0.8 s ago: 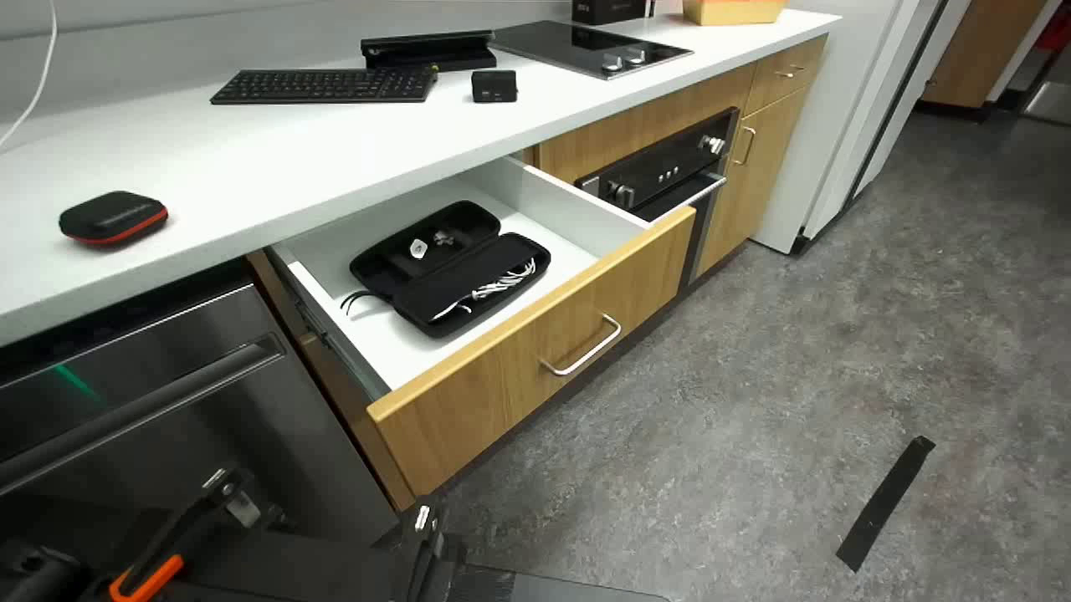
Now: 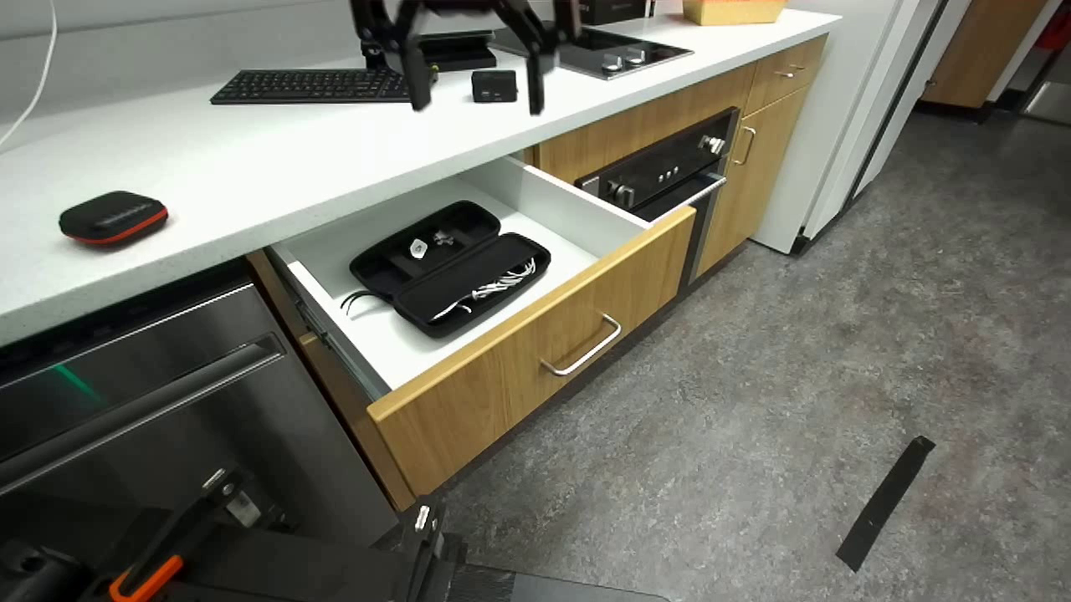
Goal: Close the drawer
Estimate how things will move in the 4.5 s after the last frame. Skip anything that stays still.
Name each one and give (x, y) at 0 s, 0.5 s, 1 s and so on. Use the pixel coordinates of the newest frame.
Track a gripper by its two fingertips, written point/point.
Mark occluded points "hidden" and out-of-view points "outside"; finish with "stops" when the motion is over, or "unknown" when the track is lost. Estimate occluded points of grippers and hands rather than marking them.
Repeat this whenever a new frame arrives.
wooden drawer with metal handle: (499, 311) (499, 311) (499, 311) (499, 311) (499, 311) (477, 298) (449, 282) (436, 273) (432, 270) (425, 262)
gripper: (534, 103)/(427, 100) (652, 296)/(560, 274) (669, 346)/(585, 317) (695, 358)/(612, 329) (738, 400)/(666, 365) (671, 387)/(619, 353) (600, 332)/(553, 303) (569, 303)/(523, 277) (569, 302)/(523, 277) (551, 288)/(505, 265)

